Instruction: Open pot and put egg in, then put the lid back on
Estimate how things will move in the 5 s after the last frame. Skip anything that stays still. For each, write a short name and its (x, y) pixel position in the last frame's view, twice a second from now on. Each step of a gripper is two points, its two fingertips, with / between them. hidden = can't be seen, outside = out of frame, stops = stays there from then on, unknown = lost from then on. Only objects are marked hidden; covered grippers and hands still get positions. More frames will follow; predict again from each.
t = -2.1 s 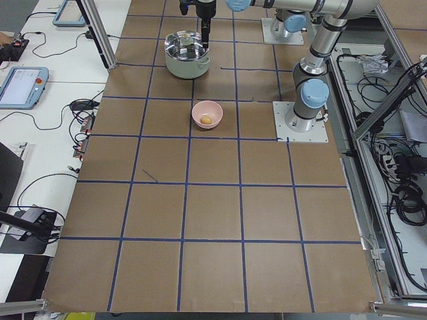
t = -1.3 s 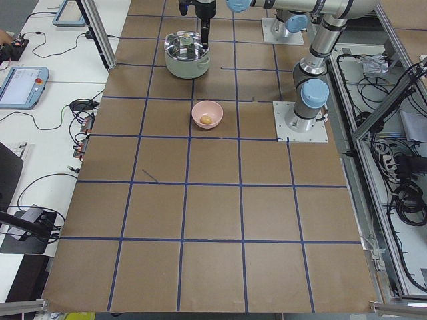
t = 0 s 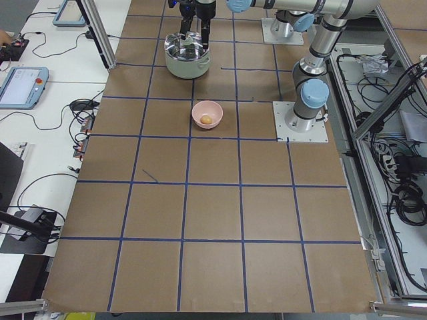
glass pot lid: (185, 45) (185, 46) hidden hidden hidden (206, 1) stops
robot's left gripper: (206, 50)/(207, 36) (206, 50)/(207, 36) (206, 50)/(207, 36) (205, 55)/(206, 41) (205, 86)/(206, 71) (203, 113)/(204, 98) (206, 122)/(207, 108) (208, 123)/(209, 109) stops
robot's right gripper: (183, 40)/(188, 32) (184, 43)/(188, 36) (187, 35)/(189, 30) (193, 4)/outside outside outside stops

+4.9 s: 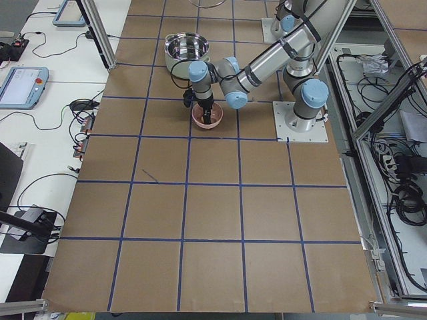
brown egg: (206, 120) (206, 120) (207, 119) (207, 119) (206, 118) (206, 117) (203, 107) (198, 84) (192, 61) (189, 46) (191, 53)
robot's left gripper: (210, 124)/(211, 110) (210, 123)/(211, 112) (210, 121)/(210, 115) (210, 121)/(210, 115) (210, 121)/(210, 115) (210, 121)/(210, 115) (207, 114)/(208, 107) (203, 98)/(204, 92) (191, 58)/(192, 53) (190, 49)/(191, 43) (191, 49)/(192, 43)

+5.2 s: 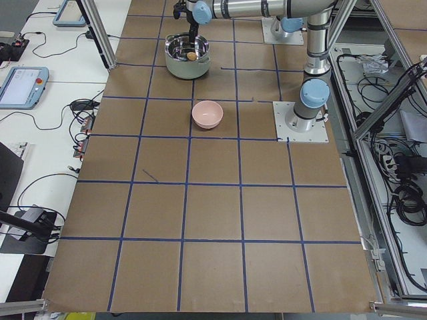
glass pot lid: hidden hidden hidden (189, 19) (187, 26) (186, 35) (186, 41) (185, 44) stops
robot's left gripper: (193, 47)/(195, 38) (206, 43)/(208, 31) stops
robot's right gripper: outside outside outside (192, 12)/(195, 7) (189, 18)/(192, 14) (187, 31)/(190, 26) (187, 37)/(189, 33) (186, 40)/(189, 36) stops

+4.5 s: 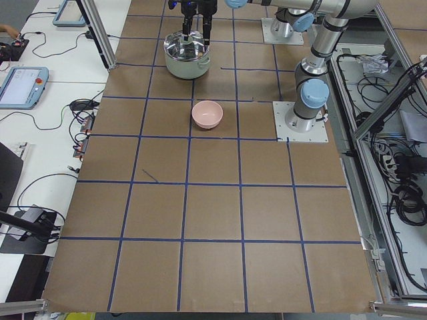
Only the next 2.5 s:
robot's right gripper: (186, 41)/(188, 37) (186, 41)/(188, 37) (186, 40)/(188, 36) (186, 40)/(188, 36) (183, 36)/(187, 30) (186, 4)/outside

